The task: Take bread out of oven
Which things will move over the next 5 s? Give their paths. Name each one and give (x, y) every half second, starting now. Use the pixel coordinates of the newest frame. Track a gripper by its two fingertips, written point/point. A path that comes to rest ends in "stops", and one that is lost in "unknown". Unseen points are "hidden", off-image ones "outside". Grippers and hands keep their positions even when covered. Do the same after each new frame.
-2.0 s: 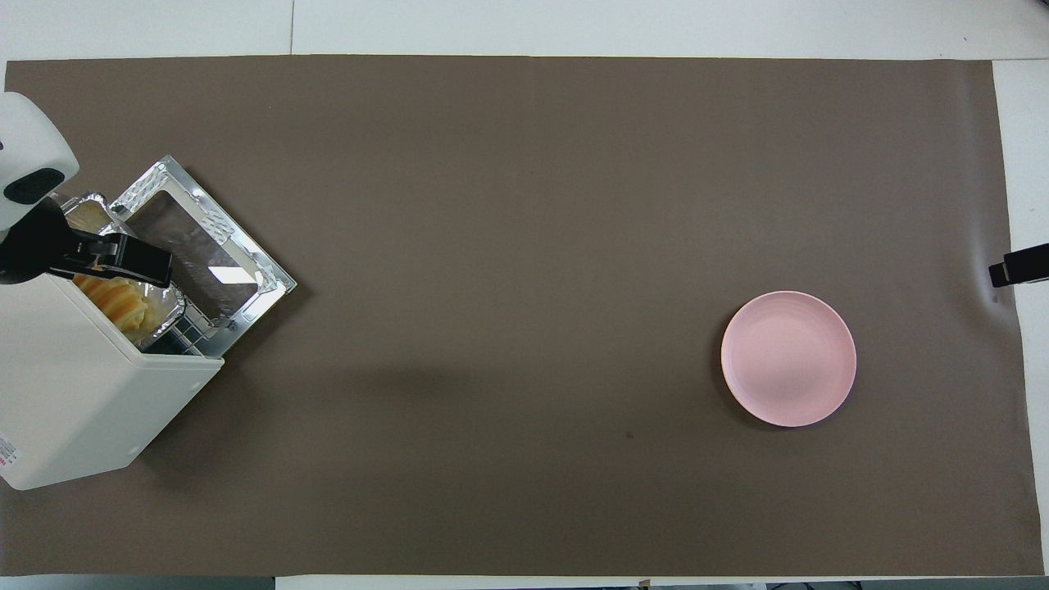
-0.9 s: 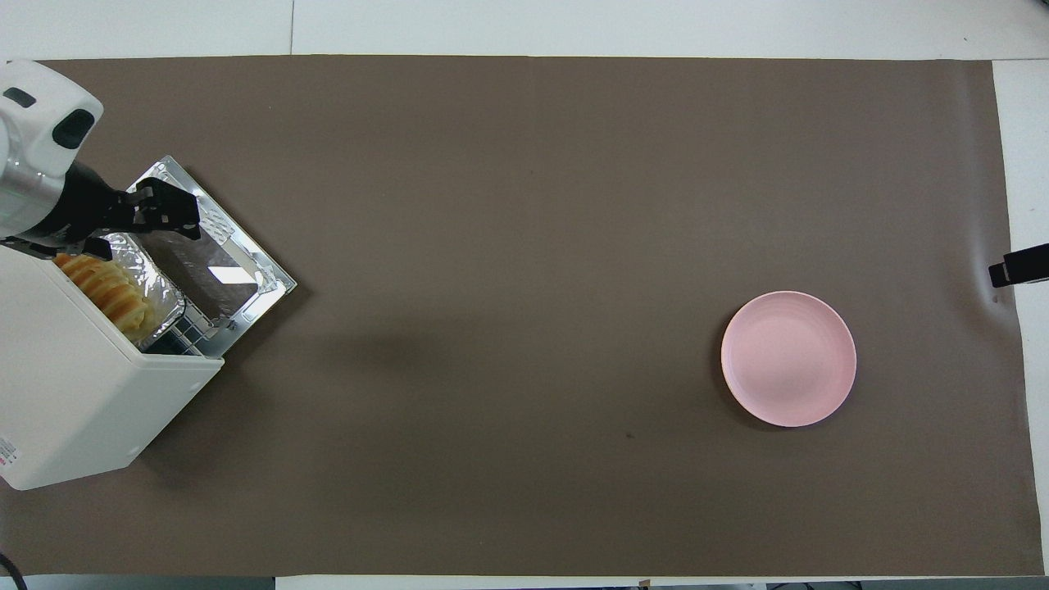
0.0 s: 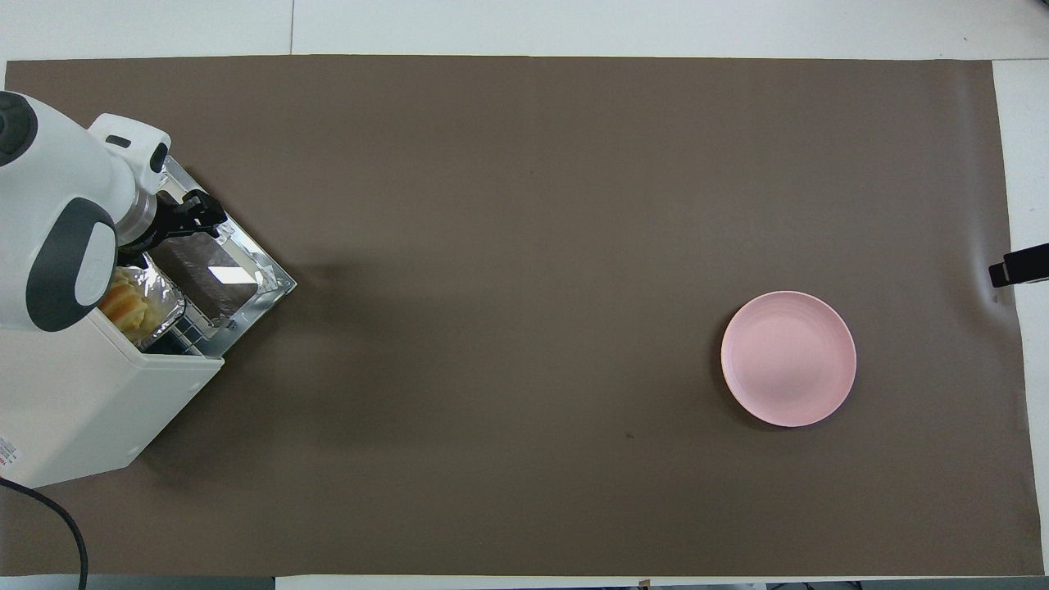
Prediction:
foil tray: (121, 272) (124, 271) (218, 220) (379, 212) (487, 261) (515, 290) stops
golden ridged bread: (108, 287) (111, 285) (211, 225) (375, 202) hidden (506, 282) stops
robot's left gripper: (202, 225)/(134, 255) (203, 245)/(149, 270) (224, 248)/(223, 248) (422, 233)/(421, 233) (544, 309)/(540, 308) (480, 228)/(415, 234) (203, 248)/(112, 256) (150, 288)/(55, 285) (153, 300)/(59, 296) (141, 300)/(45, 297) (141, 300)/(45, 297)
robot's right gripper: outside/(1000, 275) outside/(1000, 275) outside/(1000, 275) outside/(1000, 275) outside/(1000, 275) outside/(998, 279) (1005, 271)/(918, 273) (794, 264)/(720, 250) (667, 284)/(604, 264) (620, 284)/(563, 264) (605, 279)/(549, 262)

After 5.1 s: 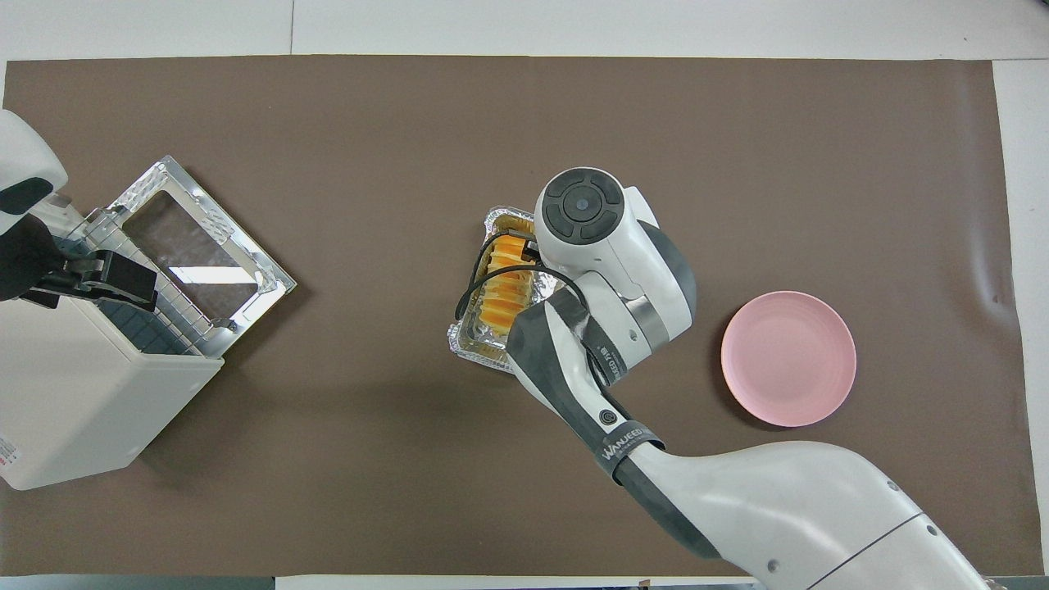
foil tray: (515, 290) (515, 290) (517, 291) (533, 265) (635, 223) (744, 194) (772, 188) (770, 183) stops
golden ridged bread: (506, 282) (506, 282) (509, 282) (527, 257) (623, 217) (724, 192) (751, 187) (749, 180) (746, 172) stops
robot's right gripper: (606, 281)/(549, 265) (592, 294)/(545, 284) (565, 288)/(563, 287) (582, 260)/(581, 260) (694, 199)/(693, 199) (786, 183)/(785, 183) (808, 172)/(807, 172) (805, 159)/(804, 159) (813, 161)/(783, 162) (834, 161)/(775, 164) (811, 161)/(751, 165)

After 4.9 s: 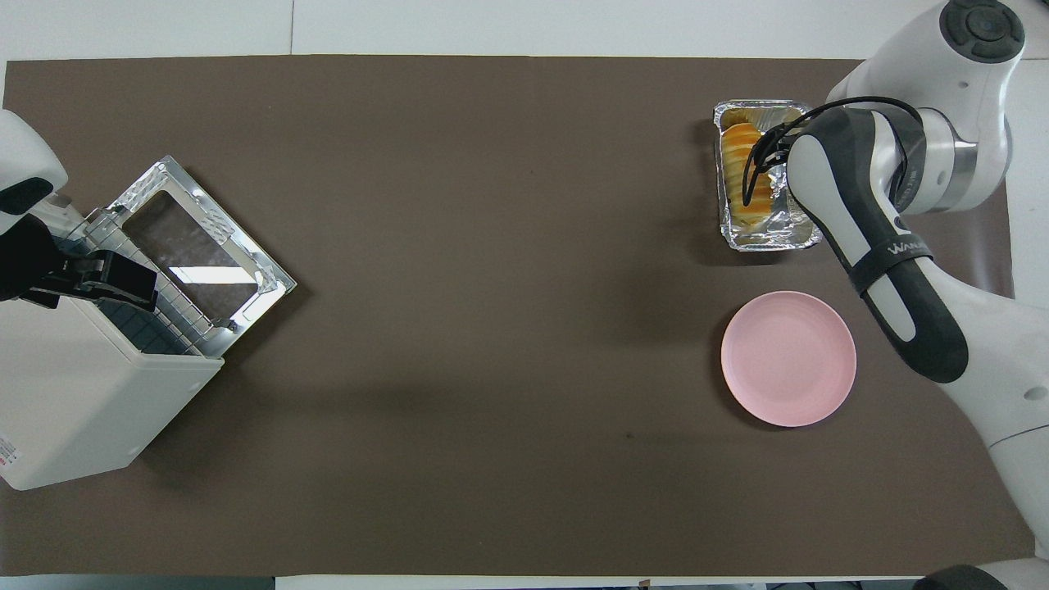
golden ridged bread: (746, 172) (746, 172) (746, 172) (752, 171) (764, 173) (777, 184) (788, 231) (791, 329) (797, 371) stops
robot's right gripper: (814, 160)/(754, 164) (797, 163)/(738, 166) (793, 164)/(735, 166) (773, 165)/(736, 167) (762, 170)/(757, 170) (781, 171)/(775, 171) (790, 236)/(783, 236) (792, 340)/(786, 340) (810, 366)/(804, 366) (799, 359)/(794, 360) (828, 353)/(782, 354)

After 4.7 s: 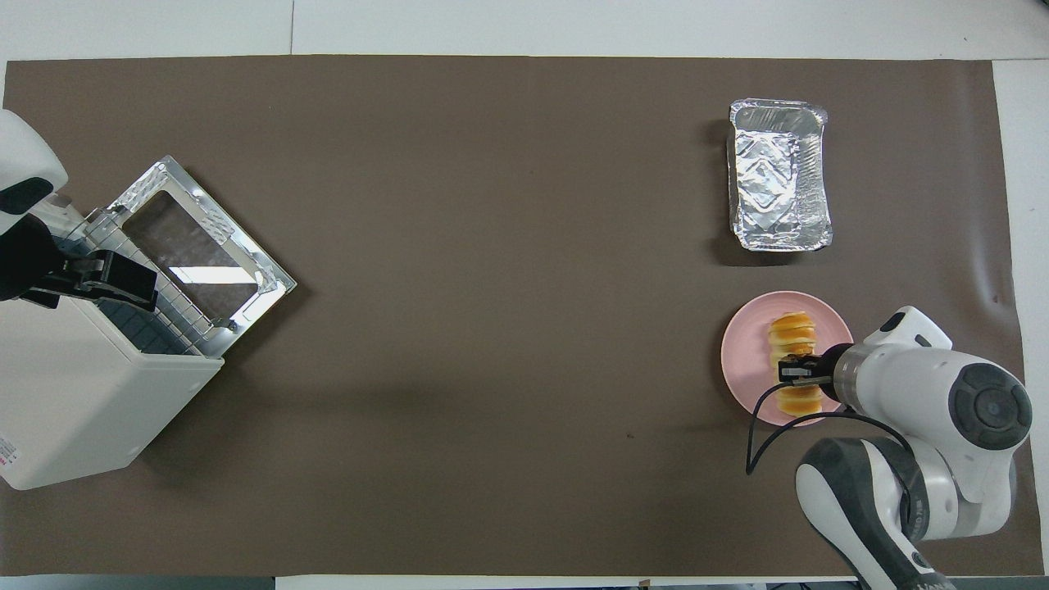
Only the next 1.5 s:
robot's right gripper: (806, 358)/(786, 358) (863, 331)/(797, 333) (945, 299)/(867, 302) outside/(966, 305)

